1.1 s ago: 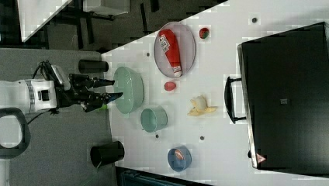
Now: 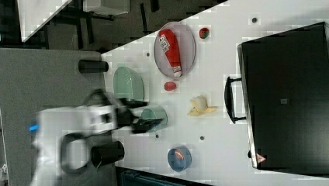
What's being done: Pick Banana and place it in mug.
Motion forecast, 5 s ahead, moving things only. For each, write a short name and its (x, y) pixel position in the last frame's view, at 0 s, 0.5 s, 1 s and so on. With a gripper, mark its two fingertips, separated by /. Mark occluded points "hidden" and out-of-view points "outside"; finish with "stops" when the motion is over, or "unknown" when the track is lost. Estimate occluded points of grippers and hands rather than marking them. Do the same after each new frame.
peeled yellow toy banana: (200, 106) (200, 106) (201, 106) (201, 106) (196, 105) (187, 106) (157, 112) (127, 118) (131, 120) (143, 121) (152, 121)
black robot gripper: (149, 103)/(164, 120) (174, 104)/(186, 117) (193, 106)/(204, 114) (196, 107)/(206, 114) (192, 108)/(201, 113) (183, 110)/(190, 114) (152, 116)/(160, 121) (121, 121)/(130, 128) (125, 120)/(134, 130) (138, 119)/(146, 130) (142, 115)/(151, 129)

